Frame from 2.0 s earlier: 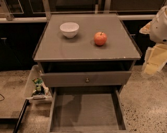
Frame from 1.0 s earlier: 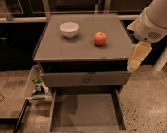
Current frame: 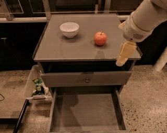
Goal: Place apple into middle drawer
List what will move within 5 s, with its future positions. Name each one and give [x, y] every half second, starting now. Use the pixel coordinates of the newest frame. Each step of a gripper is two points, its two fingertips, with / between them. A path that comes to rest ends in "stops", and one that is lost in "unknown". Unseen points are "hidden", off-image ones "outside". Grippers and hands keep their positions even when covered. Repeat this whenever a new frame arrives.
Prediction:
robot gripper with yellow fingers: [119, 27]/[118, 65] [117, 22]/[114, 58] [116, 21]/[111, 54] [114, 23]/[108, 51] [111, 24]/[105, 50] [107, 25]/[101, 50] [103, 27]/[99, 50] [101, 30]/[97, 50] [97, 35]/[96, 46] stops

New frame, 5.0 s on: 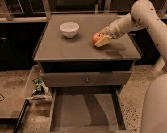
red apple: [99, 39] [101, 41] [106, 42] [113, 52] [113, 57] [111, 59] [110, 62] [111, 69] [111, 76] [114, 86] [114, 98]
robot gripper with yellow fingers: [97, 34]/[96, 46] [100, 35]/[98, 47] [105, 35]/[103, 49] [111, 44]/[109, 59] [111, 49]/[109, 65] [109, 51]/[106, 66] [108, 55]/[105, 69] [109, 62]/[106, 76] [110, 69]/[107, 83] [113, 78]/[109, 94] [114, 90]/[110, 105]

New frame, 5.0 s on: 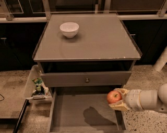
red apple: [114, 98] [111, 101] [107, 104] [103, 107] [99, 109] [96, 110] [96, 110] [96, 110] [95, 113] [95, 114] [95, 114]
robot gripper with yellow fingers: [114, 90]/[110, 105] [110, 93]/[106, 108] [107, 97]/[103, 111] [103, 100]/[99, 113] [99, 102]/[95, 114] [96, 104]/[93, 116] [96, 104]/[92, 116] [96, 104]/[92, 117] [97, 103]/[92, 121] [99, 102]/[94, 124] [103, 98]/[99, 125]

